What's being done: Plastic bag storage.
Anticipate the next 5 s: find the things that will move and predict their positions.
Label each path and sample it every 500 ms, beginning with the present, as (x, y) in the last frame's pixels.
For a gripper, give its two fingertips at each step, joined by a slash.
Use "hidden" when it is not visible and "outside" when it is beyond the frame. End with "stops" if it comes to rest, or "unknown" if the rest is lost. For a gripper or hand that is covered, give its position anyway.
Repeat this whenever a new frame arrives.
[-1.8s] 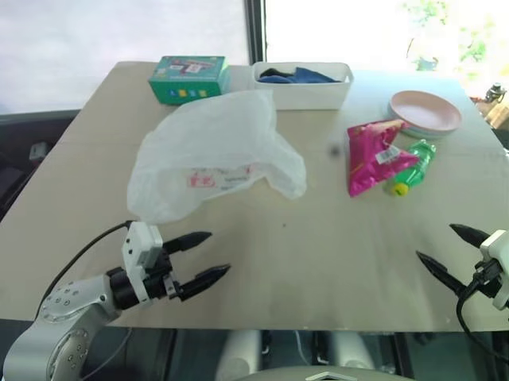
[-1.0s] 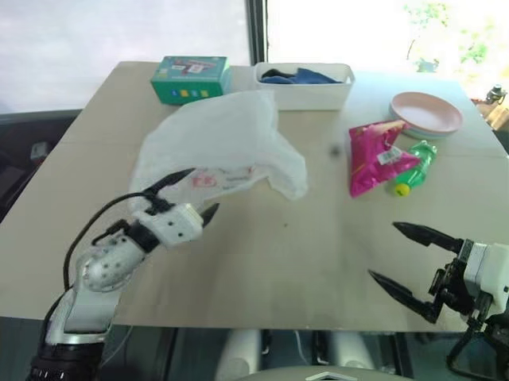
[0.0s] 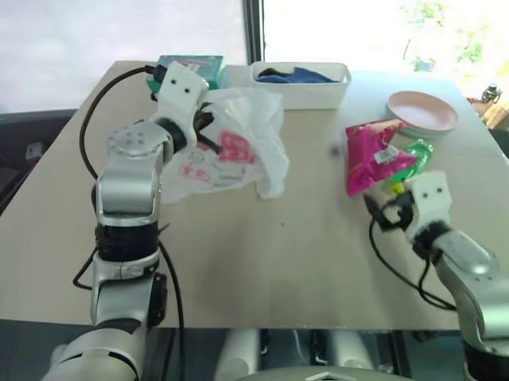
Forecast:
white plastic bag: (216, 143) (221, 143) (221, 143) (220, 144) (220, 144) (222, 143) (227, 141) (231, 139) (240, 137) (247, 140) (276, 148)
pink snack packet: (376, 156) (371, 143) (370, 141) (365, 140) (360, 138) (341, 151) (319, 174) (297, 197) (301, 177) (284, 157) (282, 164)
left gripper: (216, 108)/(223, 115) (220, 117)/(224, 121) (222, 115)/(226, 119) (222, 117)/(226, 121) (223, 119)/(227, 123) (227, 114)/(231, 118) (234, 104)/(237, 108) (240, 94)/(244, 98) (262, 109)/(265, 112) (271, 112)/(273, 116) (274, 108)/(276, 111)
right gripper: (398, 183)/(364, 194) (395, 143)/(372, 155) (390, 141)/(376, 148) (384, 135)/(372, 142) (377, 130)/(367, 136) (358, 150)/(349, 156) (340, 181)/(334, 187) (323, 213)/(318, 218) (317, 183)/(312, 189) (289, 155)/(280, 161) (297, 140)/(280, 159)

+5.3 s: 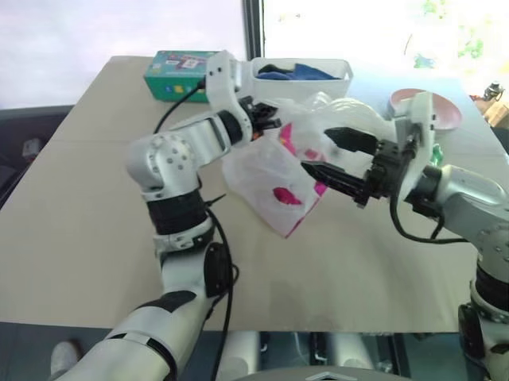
white plastic bag: (301, 153) (328, 151) (285, 125) (289, 144) (290, 147) (286, 147) (284, 147) (281, 144) (277, 148) (272, 146) (270, 148)
pink snack packet: (294, 175) (328, 187) (299, 154) (288, 154) (289, 154) (284, 157) (283, 156) (281, 153) (283, 151) (284, 145) (286, 146)
green bottle with yellow cap: (422, 169) (422, 169) (420, 168) (420, 168) (420, 169) (420, 172) (392, 173) (285, 173) (244, 172) (233, 175) (233, 175)
left gripper: (276, 107)/(278, 110) (300, 92)/(301, 95) (247, 63)/(249, 66) (270, 94)/(272, 97) (265, 106)/(267, 110) (255, 107)/(258, 111) (258, 107)/(260, 111) (269, 103)/(271, 107) (263, 113)/(265, 117) (253, 104)/(256, 108) (257, 116)/(259, 119)
right gripper: (324, 131)/(301, 164) (337, 142)/(312, 164) (309, 133)/(290, 154) (329, 155)/(321, 176) (436, 137)/(412, 133) (422, 150)/(406, 156) (382, 159)/(371, 169) (279, 160)/(270, 171) (274, 129)/(263, 148) (305, 121)/(285, 149) (340, 122)/(336, 128)

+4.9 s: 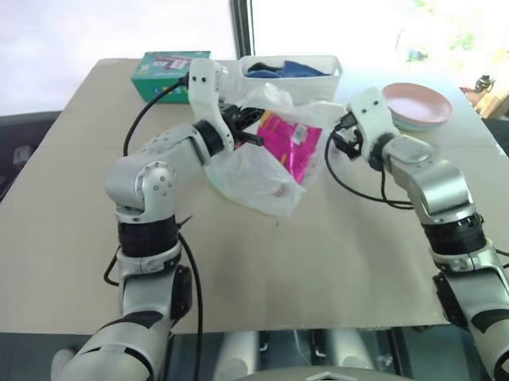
white plastic bag: (271, 148) (266, 148) (266, 146) (266, 145) (277, 148) (297, 154) (316, 159) (315, 179) (314, 183) (334, 206) (331, 215)
pink snack packet: (286, 146) (285, 146) (288, 146) (291, 147) (296, 151) (304, 158) (312, 164) (317, 181) (311, 182) (332, 205) (336, 214)
green bottle with yellow cap: (234, 175) (231, 175) (231, 173) (232, 172) (238, 167) (247, 160) (257, 152) (270, 160) (268, 171) (284, 188) (288, 194)
left gripper: (262, 110)/(264, 113) (237, 142)/(239, 145) (276, 174)/(278, 177) (314, 206)/(316, 209) (305, 192)/(307, 195) (278, 163)/(280, 166) (251, 134)/(253, 138) (231, 164)/(237, 169) (213, 183)/(227, 192) (189, 211)/(212, 224) (195, 210)/(218, 225)
right gripper: (340, 124)/(336, 129) (340, 116)/(336, 121) (337, 117)/(333, 121) (335, 117)/(331, 122) (347, 129)/(343, 133) (370, 146)/(367, 150) (394, 164)/(391, 167) (399, 204)/(389, 217) (403, 203)/(380, 233) (421, 226)/(400, 265) (380, 229)/(366, 273)

